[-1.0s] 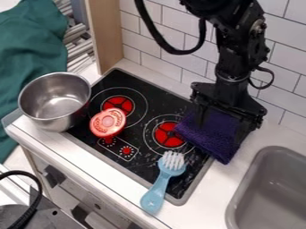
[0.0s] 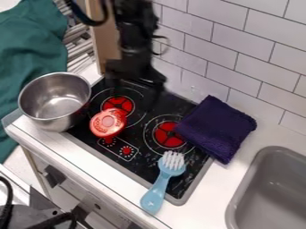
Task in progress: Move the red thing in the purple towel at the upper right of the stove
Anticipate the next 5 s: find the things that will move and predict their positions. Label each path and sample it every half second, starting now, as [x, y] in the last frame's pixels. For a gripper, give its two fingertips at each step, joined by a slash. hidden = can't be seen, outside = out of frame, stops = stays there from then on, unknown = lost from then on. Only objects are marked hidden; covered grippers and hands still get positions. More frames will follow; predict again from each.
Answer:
red toy tomato half: [108, 123] [107, 122] [106, 121] [108, 121] [111, 122] [144, 105] [186, 102] [229, 115] [220, 118] [216, 119] [211, 120]
steel bowl: [55, 102] [55, 102] [55, 102] [57, 98] [60, 91] [55, 93] stops
black robot gripper: [113, 95]/[148, 109] [109, 104]/[143, 115] [104, 113]/[138, 121] [100, 120]/[133, 127] [96, 124]/[128, 132] [127, 107]/[160, 117] [168, 102]/[203, 115] [211, 114]/[246, 131] [198, 111]/[235, 128] [185, 102]/[222, 116] [172, 92]/[209, 104]

